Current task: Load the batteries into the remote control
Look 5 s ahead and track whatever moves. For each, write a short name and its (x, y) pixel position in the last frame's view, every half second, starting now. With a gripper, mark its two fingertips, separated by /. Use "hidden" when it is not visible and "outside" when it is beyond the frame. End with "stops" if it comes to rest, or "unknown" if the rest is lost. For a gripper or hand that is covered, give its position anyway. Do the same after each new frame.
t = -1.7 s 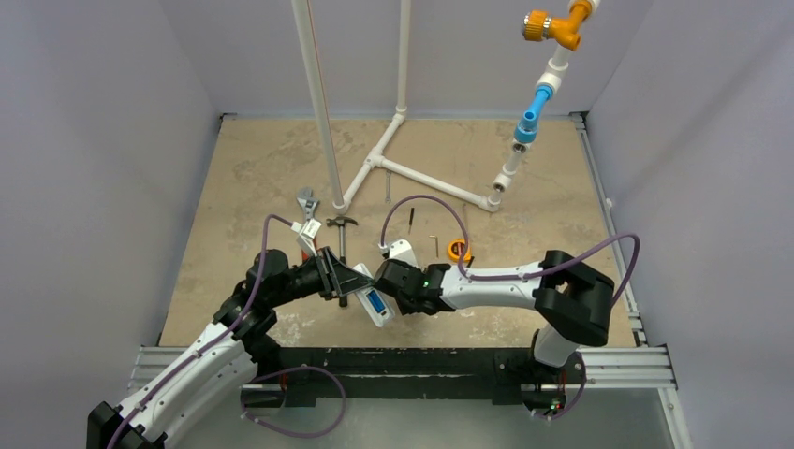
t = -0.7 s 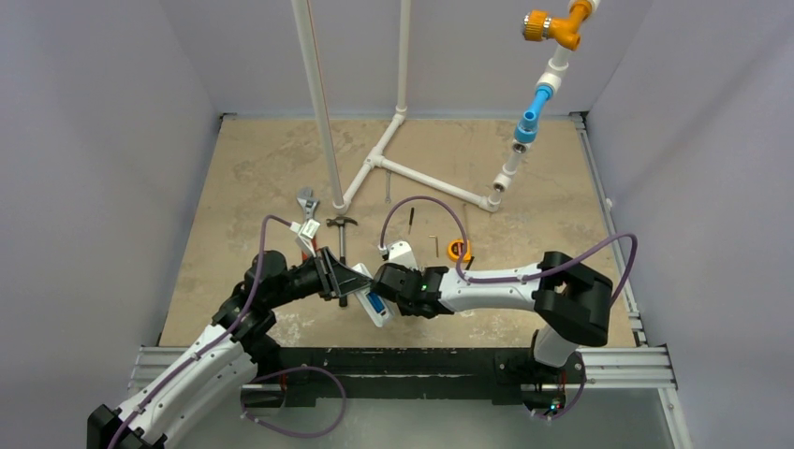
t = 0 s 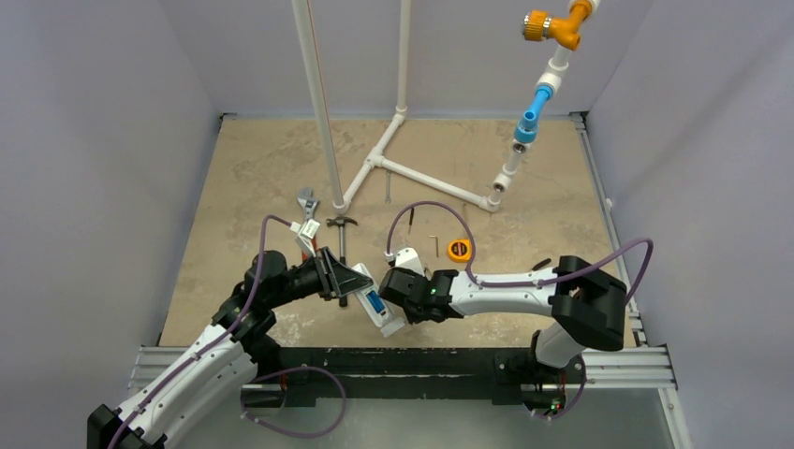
small white battery cover: (395, 326) (394, 327) (393, 327) (407, 320) (421, 313) (421, 313) hidden hidden hidden (431, 306) (431, 306)
robot's right gripper: (414, 310)/(415, 309) (409, 316)/(418, 311) (399, 320)/(407, 316) (405, 312)/(408, 312) (433, 311)/(439, 313) (422, 298)/(442, 294) (412, 315)/(430, 295) (413, 318)/(426, 302) (417, 313)/(427, 304) (422, 302)/(436, 295) (422, 302)/(436, 297)

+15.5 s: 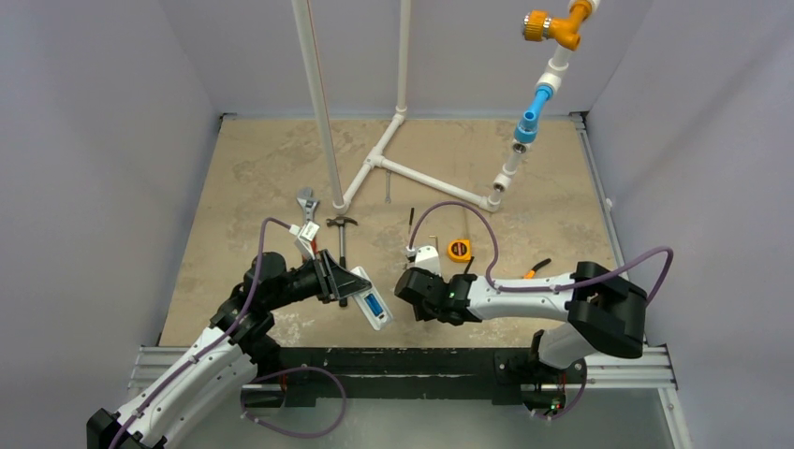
small white battery cover: hidden hidden hidden (428, 320) (428, 320) (428, 320) (427, 323) (426, 321) (431, 304) (442, 286) (441, 288)
robot's right gripper: (420, 313)/(429, 310) (422, 312)/(428, 310) (424, 319)/(429, 318) (430, 320)/(434, 319) (434, 320)/(441, 319) (431, 327)/(440, 325) (431, 329)/(440, 327) (434, 329)/(437, 327) (442, 304)/(445, 303) (448, 292)/(452, 292) (447, 292)/(451, 292)

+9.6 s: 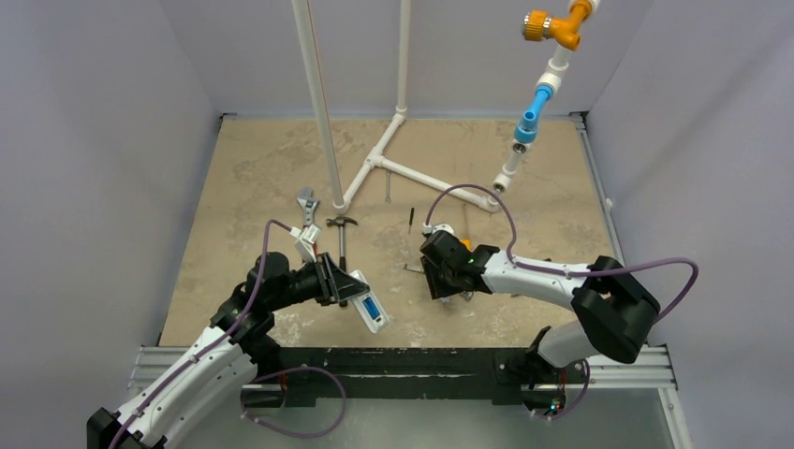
small white battery cover: (442, 293) (443, 293) (443, 293) (444, 294) (444, 295) (444, 295) (444, 296) (443, 296) (440, 294) (429, 281) (426, 276)
robot's right gripper: (433, 292)/(445, 288) (437, 290)/(444, 288) (437, 290)/(444, 288) (441, 291)/(448, 289) (449, 287)/(451, 287) (445, 291)/(453, 288) (446, 302)/(454, 298) (450, 304)/(455, 302) (449, 301)/(451, 300) (435, 287)/(438, 286) (430, 283)/(435, 282)

